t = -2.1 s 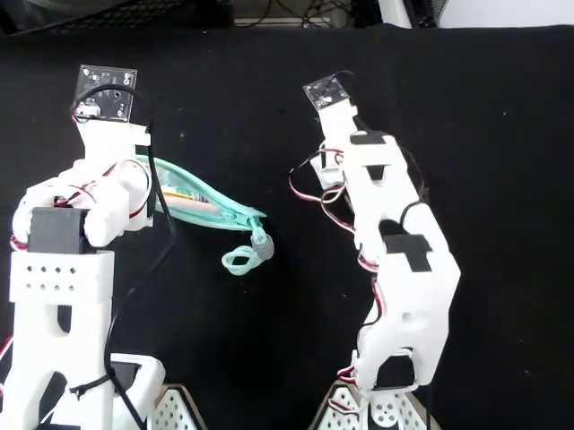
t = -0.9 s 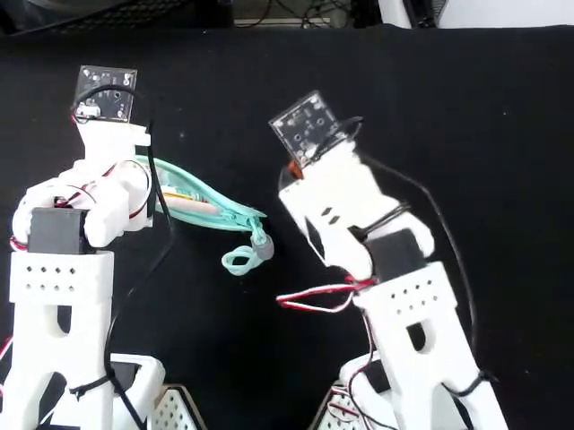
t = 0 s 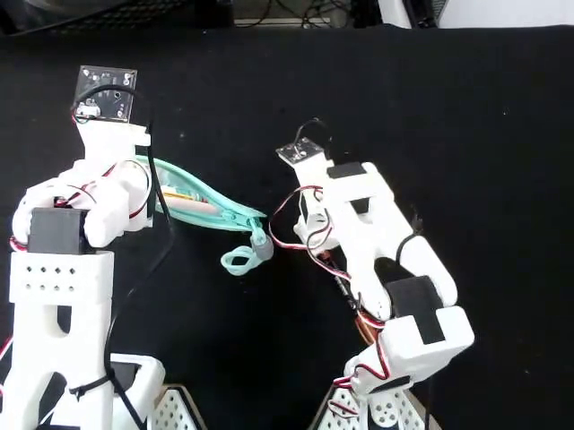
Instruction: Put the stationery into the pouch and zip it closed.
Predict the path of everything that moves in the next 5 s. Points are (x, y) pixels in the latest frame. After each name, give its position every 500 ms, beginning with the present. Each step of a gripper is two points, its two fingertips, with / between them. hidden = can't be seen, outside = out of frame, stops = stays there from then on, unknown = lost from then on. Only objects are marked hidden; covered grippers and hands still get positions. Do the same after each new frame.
black and brown pen: (347, 297) (347, 297) (346, 292) (351, 270) (313, 238) (264, 205) (215, 194) (187, 196) (188, 207) stops
right gripper: (350, 308)/(366, 301) (349, 310)/(370, 301) (350, 308)/(367, 300) (353, 285)/(370, 279) (313, 250)/(329, 237) (261, 213)/(276, 192) (206, 194)/(220, 173) (170, 194)/(186, 173) (166, 210)/(182, 190) (179, 211)/(201, 181) (234, 194)/(285, 147)

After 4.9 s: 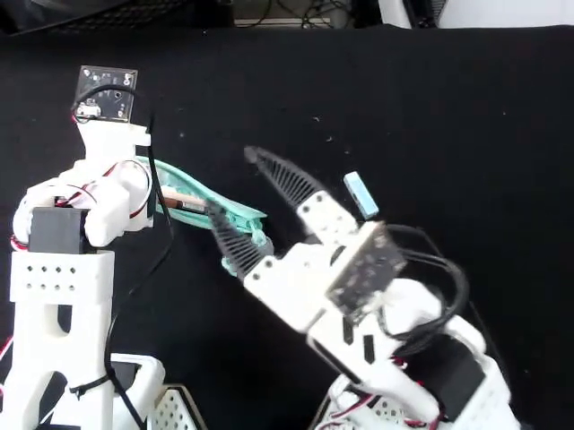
light blue eraser: (361, 194) hidden (361, 194) (361, 194) (358, 182) (355, 169) (328, 165) (258, 183) (202, 202) (185, 201) (182, 195)
right gripper: (208, 202)/(247, 150) (335, 161)/(438, 136) (347, 184)/(413, 175) (342, 191)/(379, 183) (341, 178)/(373, 170) (341, 165)/(366, 157) (307, 156)/(330, 144) (229, 170)/(250, 151) (176, 196)/(192, 175) (165, 204)/(181, 181) (176, 216)/(190, 190)

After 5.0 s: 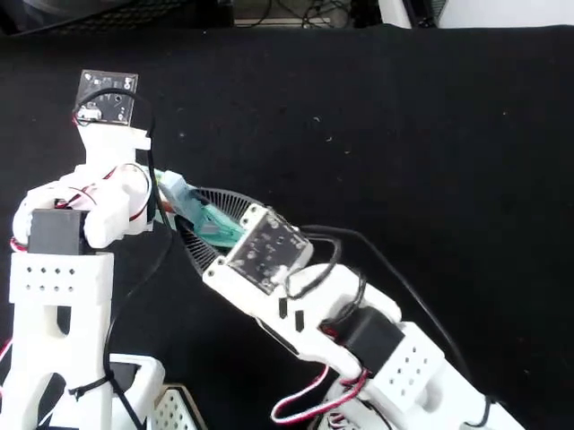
right gripper: (176, 216)/(190, 190) (174, 211)/(182, 198) (172, 204)/(178, 195) (211, 231)/(227, 205) (233, 253)/(257, 220) (257, 233)/(277, 208) (256, 226)/(266, 212) (266, 228)/(275, 215) (252, 204)/(261, 193) (249, 215)/(268, 188) (252, 237)/(275, 202)

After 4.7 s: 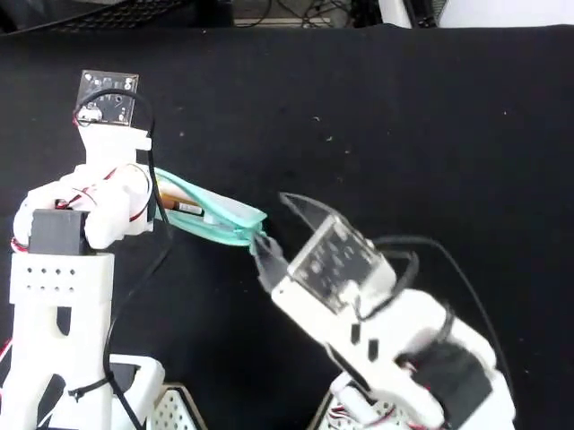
teal mesh zipper pouch: (186, 203) (186, 204) (186, 205) (187, 205) (187, 205) (187, 204) (187, 204) (186, 203) (186, 201) (183, 197) (200, 159)
black and brown pen: (178, 204) (178, 204) (178, 204) (178, 204) (178, 204) (178, 204) (178, 204) (178, 204) (178, 204) (177, 204) (186, 170)
left gripper: (127, 178)/(139, 180) (127, 179)/(139, 180) (127, 179)/(139, 181) (127, 179)/(139, 181) (127, 179)/(139, 181) (127, 179)/(138, 181) (126, 179)/(138, 181) (126, 179)/(138, 181) (126, 178)/(137, 180) (124, 178)/(136, 179) (130, 156)/(143, 157)
right gripper: (255, 234)/(281, 194) (251, 239)/(271, 208) (246, 245)/(262, 221) (244, 249)/(255, 232) (246, 249)/(259, 230) (249, 248)/(263, 228) (250, 249)/(263, 231) (250, 247)/(260, 233) (249, 242)/(259, 227) (248, 233)/(257, 216) (243, 169)/(255, 152)

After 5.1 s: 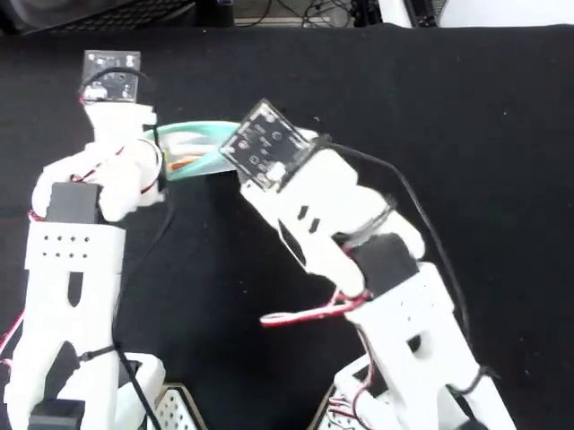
teal mesh zipper pouch: (205, 150) (196, 143) (207, 161) (219, 178) (229, 182) (237, 177) (246, 210) (252, 197) (250, 195) (241, 189) (236, 190)
left gripper: (132, 150)/(145, 151) (88, 131)/(146, 121) (113, 138)/(166, 133) (138, 146)/(186, 145) (149, 157)/(197, 160) (151, 176)/(203, 186) (185, 195)/(230, 223) (167, 174)/(216, 190) (188, 171)/(226, 197) (198, 164)/(225, 192) (202, 171)/(223, 193)
right gripper: (242, 154)/(254, 137) (238, 152)/(249, 135) (224, 157)/(235, 138) (211, 161)/(220, 141) (204, 164)/(212, 144) (205, 165)/(213, 144) (205, 164)/(213, 144) (211, 159)/(220, 139) (211, 159)/(220, 138) (212, 163)/(221, 143) (224, 182)/(237, 157)

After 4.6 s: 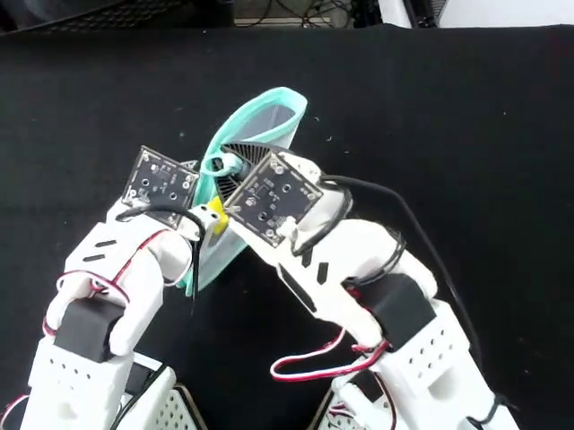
teal mesh zipper pouch: (239, 188) (236, 190) (232, 192) (230, 193) (231, 192) (215, 184) (206, 185) (209, 191) (210, 188) stops
left gripper: (199, 162)/(224, 190) (203, 173)/(223, 193) (207, 184)/(221, 197) (209, 189)/(221, 198) (209, 187)/(221, 196) (197, 180)/(208, 189) (193, 182)/(204, 191) (199, 184)/(211, 193) (205, 174)/(217, 183) (208, 168)/(220, 177) (206, 168)/(218, 177)
right gripper: (213, 164)/(222, 144) (227, 186)/(241, 160) (242, 209)/(260, 177) (251, 219)/(274, 183) (250, 209)/(279, 169) (229, 194)/(257, 153) (217, 200)/(238, 163) (219, 207)/(237, 173) (218, 195)/(240, 161) (215, 186)/(239, 152) (209, 183)/(234, 148)

